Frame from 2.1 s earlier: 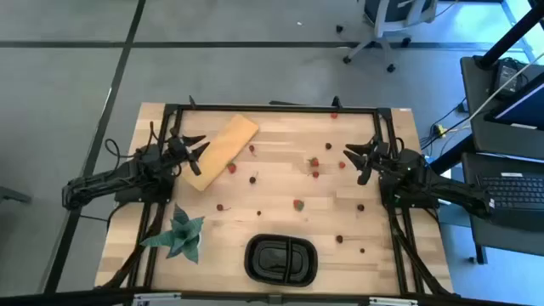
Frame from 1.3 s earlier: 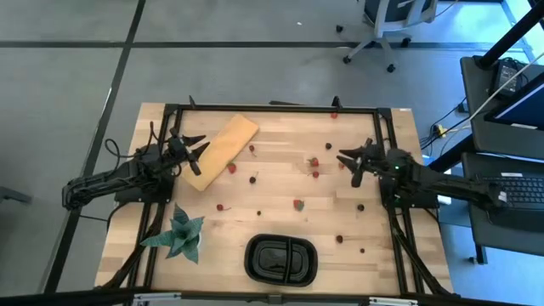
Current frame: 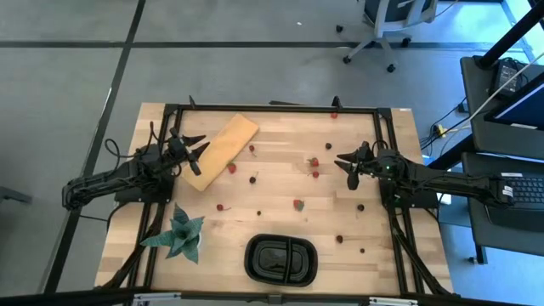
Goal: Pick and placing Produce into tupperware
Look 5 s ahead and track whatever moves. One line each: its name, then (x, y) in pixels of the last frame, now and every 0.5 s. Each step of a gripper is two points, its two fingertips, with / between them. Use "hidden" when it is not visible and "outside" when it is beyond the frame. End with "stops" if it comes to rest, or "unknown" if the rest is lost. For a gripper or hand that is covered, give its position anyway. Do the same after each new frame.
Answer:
robot's right gripper: (335, 161)/(337, 156) (335, 161)/(337, 156) (335, 159)/(338, 153) (335, 153)/(337, 149) (324, 143)/(327, 137) (319, 183)/(320, 176) (331, 222)/(330, 215) (337, 238)/(336, 231) (339, 242)/(339, 234) stops

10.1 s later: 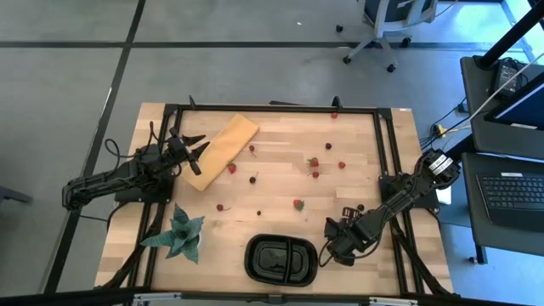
robot's right gripper: (339, 243)/(340, 232) (339, 242)/(340, 235) (335, 244)/(336, 238) (305, 247)/(307, 241) (295, 255)/(296, 249) (298, 262)/(299, 254) (298, 262)/(299, 254) (314, 256)/(318, 248) (357, 244)/(364, 240) (362, 246)/(370, 244) (356, 249)/(363, 247)

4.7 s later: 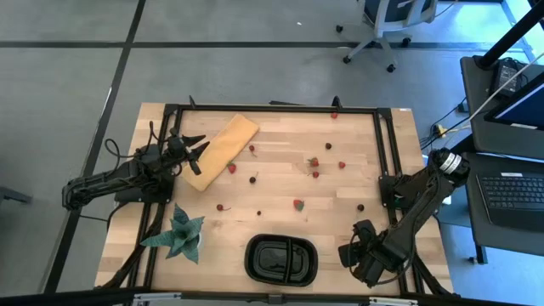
robot's right gripper: (356, 252)/(364, 250) (358, 250)/(365, 247) (359, 251)/(366, 248) (359, 251)/(366, 248) (358, 252)/(365, 248) (358, 252)/(365, 249) (358, 254)/(365, 250) (359, 253)/(363, 251) (360, 252)/(363, 251) (346, 261)/(348, 259) (314, 246)/(316, 244)

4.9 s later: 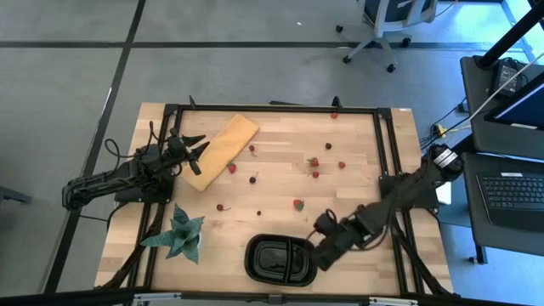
robot's right gripper: (320, 250)/(322, 248) (291, 239)/(292, 235) (289, 243)/(289, 239) (302, 257)/(303, 254) (297, 269)/(298, 265) (300, 268)/(300, 265) (300, 269)/(301, 264) stops

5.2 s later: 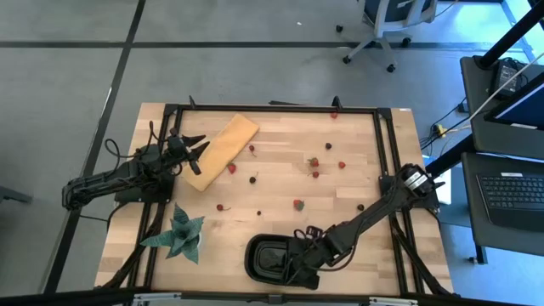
robot's right gripper: (301, 265)/(302, 256) (329, 228)/(333, 220) (354, 207)/(361, 204) (351, 213)/(358, 211) (355, 214)/(363, 213) (356, 215)/(364, 214) (356, 215)/(364, 214) (356, 215)/(364, 215) (357, 215)/(361, 214) (359, 214)/(360, 214) (355, 219)/(355, 219)

